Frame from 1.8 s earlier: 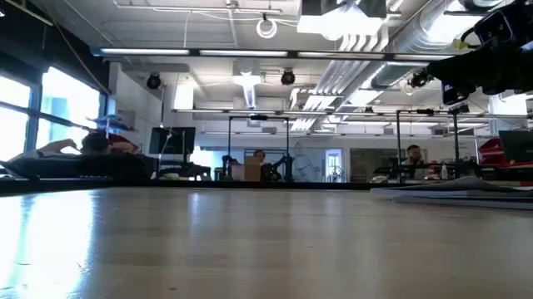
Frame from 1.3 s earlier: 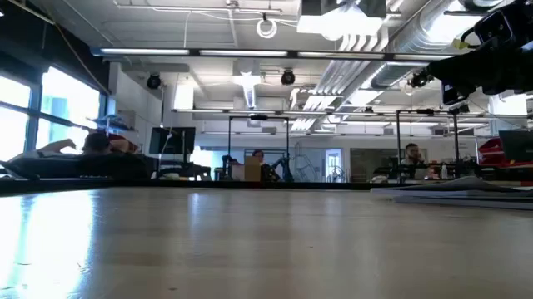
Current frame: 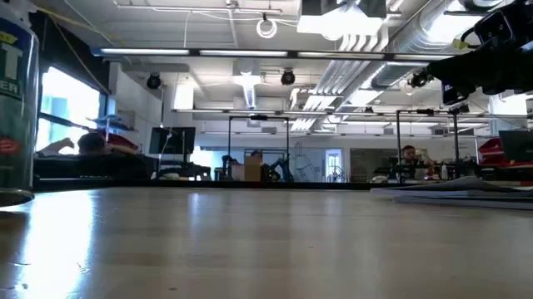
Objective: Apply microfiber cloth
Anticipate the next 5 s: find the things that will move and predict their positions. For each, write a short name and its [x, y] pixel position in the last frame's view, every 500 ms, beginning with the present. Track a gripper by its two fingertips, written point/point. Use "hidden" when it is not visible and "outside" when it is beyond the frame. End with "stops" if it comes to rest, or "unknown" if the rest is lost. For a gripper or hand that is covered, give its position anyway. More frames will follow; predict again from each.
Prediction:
air duster spray can: [3, 105] [25, 111] [82, 91] [108, 92] [129, 100] [142, 115] [147, 124] [150, 120] [150, 123] [143, 125] [145, 121]
left gripper: outside [37, 27]/[45, 22] [80, 13]/[92, 11] [106, 16]/[116, 13] [128, 28]/[140, 23] [146, 46]/[159, 40] [154, 56]/[165, 50] [151, 50]/[162, 46] [149, 54]/[160, 49] stops
right gripper: [427, 69]/[431, 66] [427, 69]/[431, 66] [426, 66]/[430, 63] [426, 64]/[430, 60] [423, 32]/[426, 27] [386, 24]/[388, 18] [340, 29]/[341, 23] [309, 30]/[310, 24] [301, 32]/[302, 26] [300, 26]/[301, 20] [300, 21]/[301, 16]

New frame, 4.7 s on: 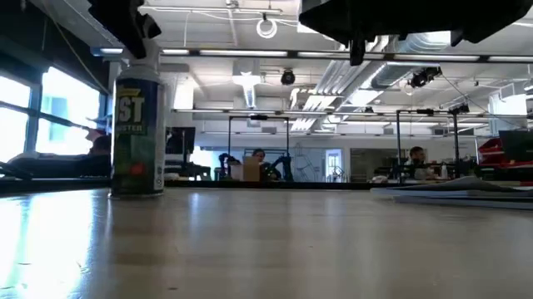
left gripper: [141, 57]/[154, 51] [147, 58]/[159, 50] [146, 62]/[159, 52] [141, 36]/[153, 22] outside outside outside outside outside outside outside
right gripper: [300, 22]/[301, 16] [300, 21]/[301, 15] [300, 21]/[301, 15] [301, 25]/[300, 13] [302, 30]/[299, 14] [302, 24]/[301, 8] [301, 12]/[297, 2] outside [393, 71]/[388, 64] [375, 54]/[370, 47] [343, 49]/[334, 38]

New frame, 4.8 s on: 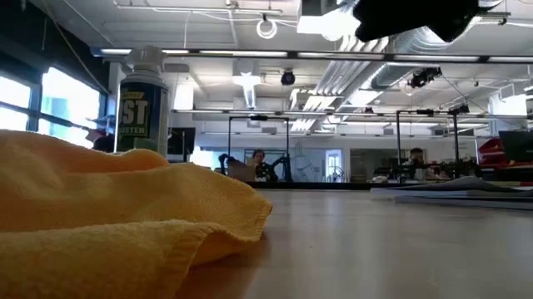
orange microfiber cloth: [104, 214] [129, 216] [152, 199] [155, 197] [155, 198] [155, 198] [157, 199] [163, 199] [155, 194] [155, 194] [184, 193]
left gripper: outside [93, 173]/[102, 164] [171, 193]/[175, 185] [183, 202]/[186, 195] [181, 204]/[184, 198] [182, 204]/[185, 198] [183, 206]/[187, 199] [185, 205]/[190, 198] [166, 73]/[171, 68] [43, 138]/[75, 135] outside
right gripper: [361, 41]/[356, 34] [315, 61]/[301, 43] [286, 70]/[274, 59] [283, 74]/[271, 63] [288, 74]/[275, 62] [291, 76]/[279, 62] [399, 101]/[393, 93] [485, 28]/[480, 23] outside outside outside

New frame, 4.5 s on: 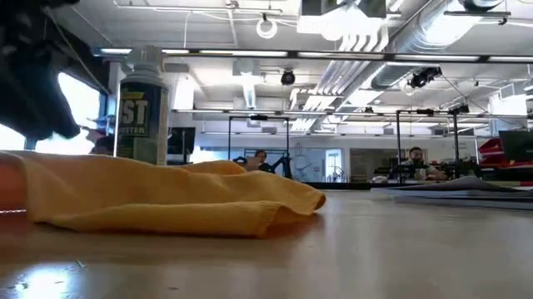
orange microfiber cloth: [155, 194] [184, 193] [213, 192] [241, 190] [261, 187] [302, 184] [327, 183] [333, 183] stops
left gripper: [43, 138]/[75, 135] outside outside outside [70, 4]/[74, 1] [69, 11]/[74, 6] [74, 19]/[79, 14] [83, 27]/[87, 20] [129, 71]/[135, 64] [184, 125]/[192, 117] [170, 123]/[178, 115]
right gripper: outside outside outside [269, 162]/[263, 158] [287, 185]/[280, 183] [334, 190]/[319, 190] [364, 161]/[349, 160] [370, 115]/[364, 113] outside outside outside

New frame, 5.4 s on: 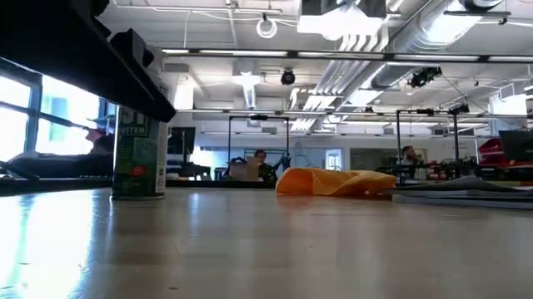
pink smartphone: hidden hidden hidden [481, 217] [481, 217] [481, 217] [430, 216] [346, 214] [301, 211] [298, 191] [286, 170]
left gripper: [167, 121]/[175, 113] [165, 125]/[173, 116] [172, 121]/[178, 114] [196, 114]/[197, 99] [207, 111]/[207, 94] [208, 112]/[207, 94] [219, 139]/[219, 122] [237, 185]/[241, 169] [259, 213]/[268, 192] [260, 215]/[281, 182] [268, 213]/[272, 173]
right gripper: outside outside outside [372, 153]/[365, 148] outside outside outside outside [386, 217]/[369, 196] [345, 205]/[331, 182] [341, 185]/[331, 161]

